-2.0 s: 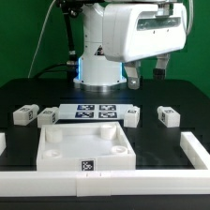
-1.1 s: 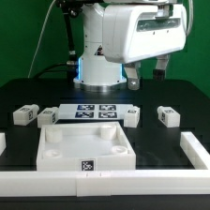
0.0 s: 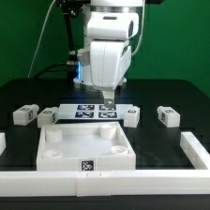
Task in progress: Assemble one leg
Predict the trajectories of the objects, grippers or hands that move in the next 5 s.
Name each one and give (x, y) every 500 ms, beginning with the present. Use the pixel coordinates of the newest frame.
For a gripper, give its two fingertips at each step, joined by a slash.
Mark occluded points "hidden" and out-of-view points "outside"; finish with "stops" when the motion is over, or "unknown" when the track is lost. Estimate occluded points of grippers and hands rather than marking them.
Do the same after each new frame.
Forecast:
white square tabletop: (85, 148) (85, 148) (85, 148) (85, 148) (85, 148) (86, 148) (87, 148) (116, 150) (137, 153) (146, 155) (146, 155)
gripper: (111, 105)/(116, 95) (91, 115)/(86, 106) (89, 130)/(85, 118) (91, 136)/(87, 123) (89, 134)/(88, 126) (88, 130)/(88, 129) (91, 130)/(91, 129) (117, 130)/(117, 129) (140, 134)/(140, 133) (148, 136)/(148, 135) (149, 143)/(146, 130)

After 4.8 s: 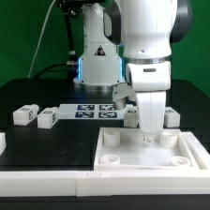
gripper: (149, 141)/(147, 131) (149, 143)/(146, 129) (149, 122)/(150, 112) (148, 116)/(154, 106) (146, 115)/(169, 108) (160, 112)/(186, 108) (158, 109)/(184, 105) (158, 111)/(184, 107) (156, 116)/(180, 112) (161, 115)/(175, 113) (163, 115)/(174, 113)

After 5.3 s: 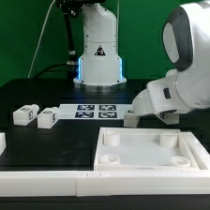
white table leg with tags: (167, 114) (167, 102) (167, 106) (170, 92) (174, 94) (168, 103) (170, 105) (177, 107) (188, 111) (190, 114) (189, 118)
gripper: (162, 110)/(173, 108) (160, 97)/(172, 96) (159, 104)/(171, 102) (163, 87)/(177, 86) (166, 90)/(179, 88) (158, 100)/(172, 98) (160, 100)/(173, 98) (164, 98)/(178, 97) (177, 106)/(192, 104) (179, 109)/(194, 107) (175, 114)/(190, 112)

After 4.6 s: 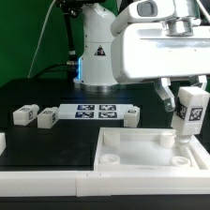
white square tabletop: (146, 155) (146, 155) (146, 155) (145, 155) (144, 155) (143, 155) stops
white table leg with tags: (190, 114) (189, 120) (189, 125) (188, 130) (185, 134) (182, 138) (179, 141) (177, 142) stops
gripper: (177, 109)/(193, 108) (173, 115)/(189, 114) (174, 121)/(190, 119) (176, 126)/(190, 124) (172, 129)/(187, 127) (171, 135)/(185, 133) (169, 137)/(184, 135) (160, 138)/(192, 134) (159, 134)/(192, 130) (159, 129)/(193, 124) (157, 131)/(192, 125)

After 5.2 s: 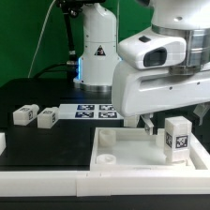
white table leg with tags: (178, 142) (178, 142) (179, 142) (178, 142) (178, 141) (178, 141) (178, 141) (178, 141) (178, 141) (178, 141) (182, 141)
gripper: (156, 133)/(191, 125) (160, 133)/(189, 127) (167, 131)/(183, 128) (169, 130)/(188, 131) (177, 128)/(193, 134) (169, 129)/(202, 136) (164, 135)/(204, 131) (166, 141)/(194, 128) (173, 137)/(187, 132) (168, 136)/(187, 135) (177, 133)/(193, 138)

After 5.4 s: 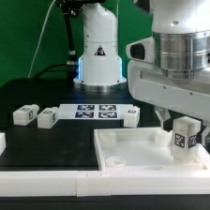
gripper: (173, 131)/(198, 140) (168, 134)/outside (171, 141)/(207, 131) (179, 140)/(196, 134) (175, 139)/(194, 138) (175, 137)/(192, 142) (176, 136)/(190, 143) (171, 135)/outside (170, 141)/outside (174, 143)/(202, 135) (178, 141)/(196, 138)

